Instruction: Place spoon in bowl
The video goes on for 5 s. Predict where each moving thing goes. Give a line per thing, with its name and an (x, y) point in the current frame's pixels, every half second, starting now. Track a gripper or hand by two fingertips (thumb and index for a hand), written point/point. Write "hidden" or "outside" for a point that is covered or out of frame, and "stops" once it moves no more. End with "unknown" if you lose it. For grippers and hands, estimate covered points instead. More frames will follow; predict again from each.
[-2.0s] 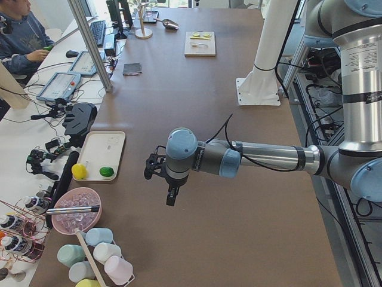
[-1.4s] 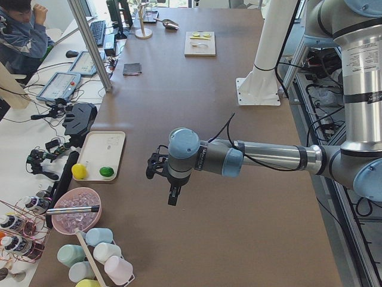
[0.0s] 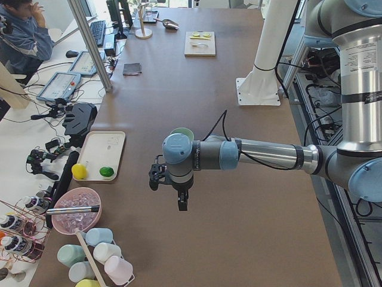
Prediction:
light green bowl: (181, 139) (181, 139) (181, 139) (181, 139) (181, 139) (181, 139) (181, 139) (181, 131) (181, 123) (185, 105) (192, 84)
hand on the left: (33, 7)/(38, 3) (32, 7)/(36, 2) (32, 7)/(34, 2) (31, 9)/(33, 3) (30, 10)/(33, 4) (29, 10)/(31, 4) (27, 9)/(28, 2) (26, 12)/(24, 7) (24, 14)/(20, 11) (23, 15)/(18, 13) (22, 15)/(17, 13)
robot's left gripper: (184, 207)/(185, 185) (185, 206)/(186, 185) (184, 200)/(186, 178) (178, 183)/(182, 163) (180, 156)/(183, 141) (177, 151)/(180, 138) (174, 152)/(178, 140) (177, 152)/(179, 144) (179, 140)/(180, 139) (186, 107)/(186, 106) (192, 93)/(192, 93)
robot's right gripper: (197, 7)/(196, 2) (197, 7)/(196, 2) (198, 7)/(196, 3) (197, 10)/(196, 5) (197, 15)/(195, 11) (197, 21)/(195, 17) (198, 25)/(196, 21) (198, 27)/(197, 23) (199, 28)/(198, 24) (200, 32)/(199, 29) (200, 41)/(199, 36)

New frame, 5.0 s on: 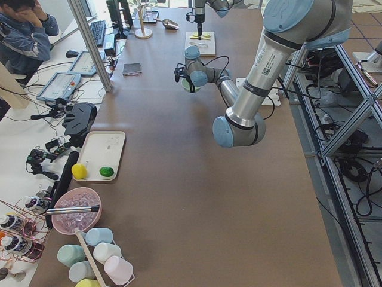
hand on the left: (22, 15)/(17, 13) (22, 15)/(17, 12) (23, 14)/(17, 11) (23, 13)/(19, 10) (22, 11)/(21, 7) (22, 10)/(22, 4) (20, 7)/(22, 1) (23, 13)/(26, 9) (34, 29)/(37, 29) (45, 46)/(49, 49) (48, 51)/(53, 53)
hand on the right: (35, 5)/(33, 1) (35, 6)/(33, 1) (36, 6)/(35, 1) (36, 6)/(34, 1) (33, 6)/(31, 1) (30, 7)/(27, 2) (29, 6)/(26, 1) (32, 10)/(30, 8) (39, 25)/(40, 26) (47, 40)/(50, 44) (47, 46)/(51, 48)
robot's left gripper: (192, 93)/(192, 93) (192, 92)/(192, 92) (192, 92)/(192, 92) (192, 93)/(192, 90) (191, 94)/(191, 86) (190, 91)/(190, 81) (187, 93)/(188, 82) (182, 107)/(184, 95) (177, 112)/(180, 101) stops
robot's right gripper: (200, 41)/(199, 36) (198, 45)/(198, 41) (198, 46)/(198, 42) (199, 47)/(200, 43) (200, 47)/(200, 45) (200, 46)/(200, 45) (196, 49)/(196, 48) (194, 63)/(194, 63) (195, 74)/(194, 74) (196, 78)/(196, 77) (193, 77)/(192, 74)

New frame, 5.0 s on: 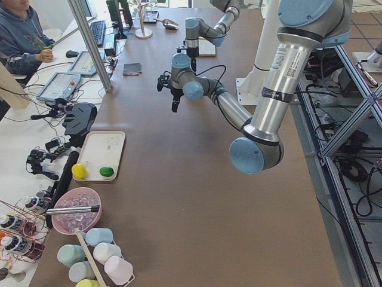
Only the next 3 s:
robot's left gripper: (175, 112)/(178, 100) (170, 127)/(175, 114) (165, 162)/(173, 147) (174, 194)/(182, 176) (176, 198)/(182, 179) (175, 196)/(180, 176) (175, 195)/(180, 175)
robot's right gripper: (193, 77)/(192, 74) (182, 59)/(182, 55) (181, 30)/(179, 26) (189, 9)/(188, 4) (194, 3)/outside stops

